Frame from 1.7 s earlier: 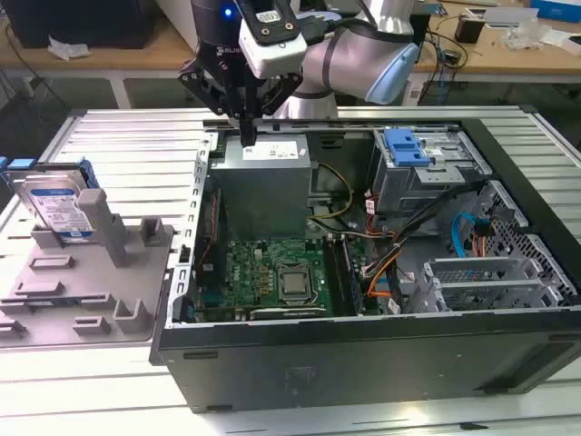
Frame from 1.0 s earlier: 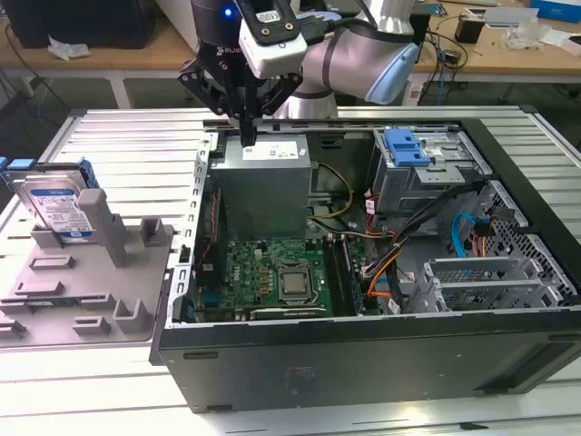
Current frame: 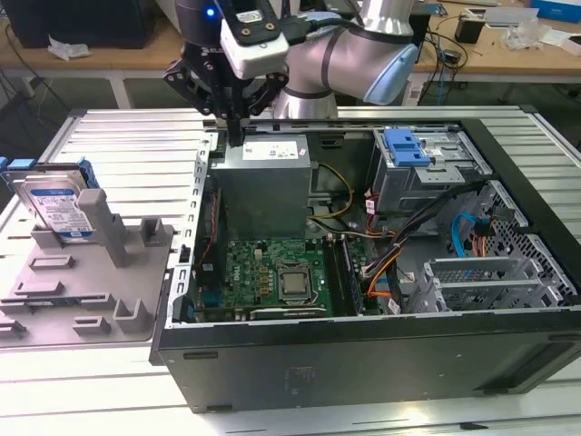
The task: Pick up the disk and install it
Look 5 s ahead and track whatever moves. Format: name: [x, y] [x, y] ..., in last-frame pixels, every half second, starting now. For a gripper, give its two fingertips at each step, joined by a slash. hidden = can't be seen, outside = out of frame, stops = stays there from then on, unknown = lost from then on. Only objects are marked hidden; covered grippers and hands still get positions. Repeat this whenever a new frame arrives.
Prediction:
gripper: [239, 145]/[239, 145] [224, 145]/[223, 145] [209, 145]/[209, 145] [190, 145]/[190, 145] [177, 145]/[176, 145] [161, 145]/[161, 145] [148, 145]/[148, 145] [136, 145]/[135, 145] [120, 146]/[119, 146] [104, 146]/[103, 146] [87, 146]/[87, 146]

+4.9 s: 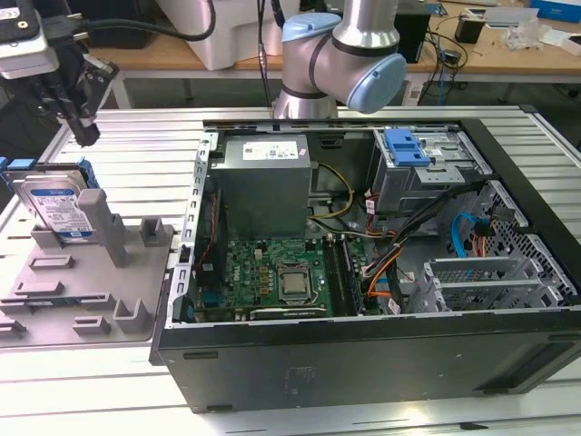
gripper: [92, 146]/[92, 146] [73, 145]/[73, 145] [59, 143]/[59, 143] [49, 140]/[48, 140] [37, 134]/[37, 134] [30, 128]/[29, 128] stops

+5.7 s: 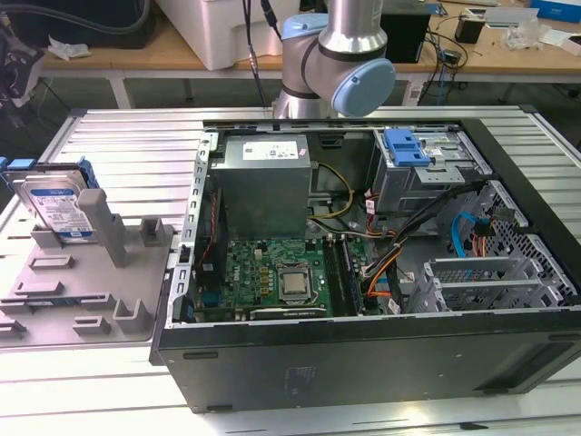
gripper: [25, 126]/[25, 126] [21, 127]/[21, 127] [25, 129]/[14, 128] [26, 130]/[8, 129] [30, 130]/[2, 130] [30, 130]/[1, 131] [31, 130]/[1, 133] stops

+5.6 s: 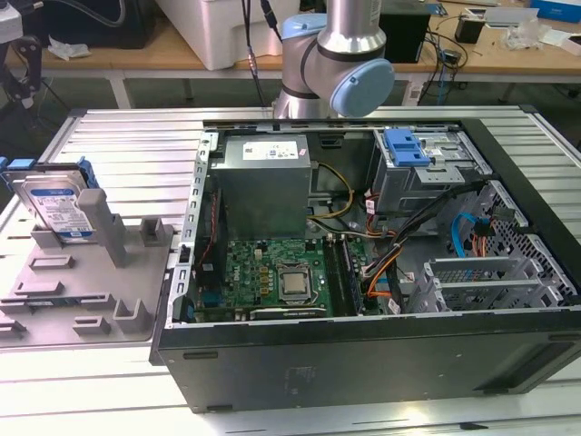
gripper: [28, 129]/outside [27, 129]/outside [27, 129]/outside [26, 129]/outside [26, 129]/outside [25, 128]/[1, 142] [24, 128]/[2, 142] stops

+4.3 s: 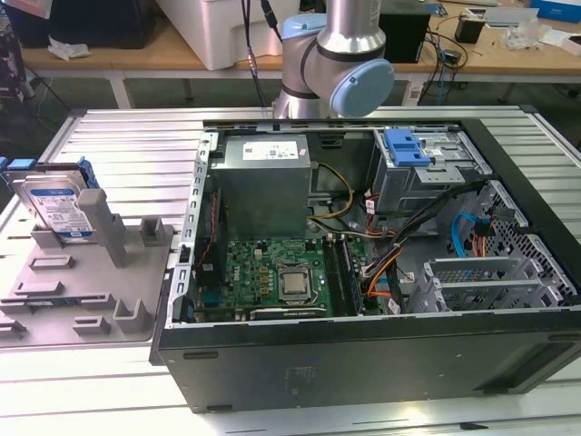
gripper: [21, 128]/[7, 143] [20, 128]/[7, 143] [17, 129]/[3, 144] [14, 132]/[0, 148] [16, 136]/[2, 151] [17, 140]/[3, 156] [20, 144]/[6, 160] [22, 148]/[9, 164] [23, 151]/[10, 167] [25, 154]/[12, 170] [26, 157]/[13, 173]

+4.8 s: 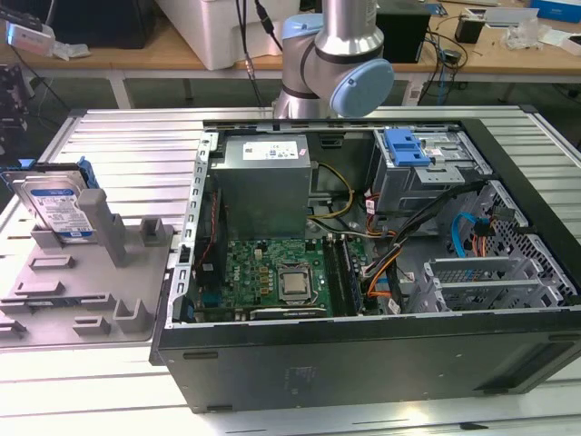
gripper: [25, 156]/[12, 172] [26, 160]/[14, 176] [28, 164]/[16, 179] [29, 166]/[17, 182] [31, 169]/[19, 185] [33, 171]/[21, 187] [35, 175]/[23, 191] [36, 177]/[25, 193] [38, 179]/[26, 195] stops

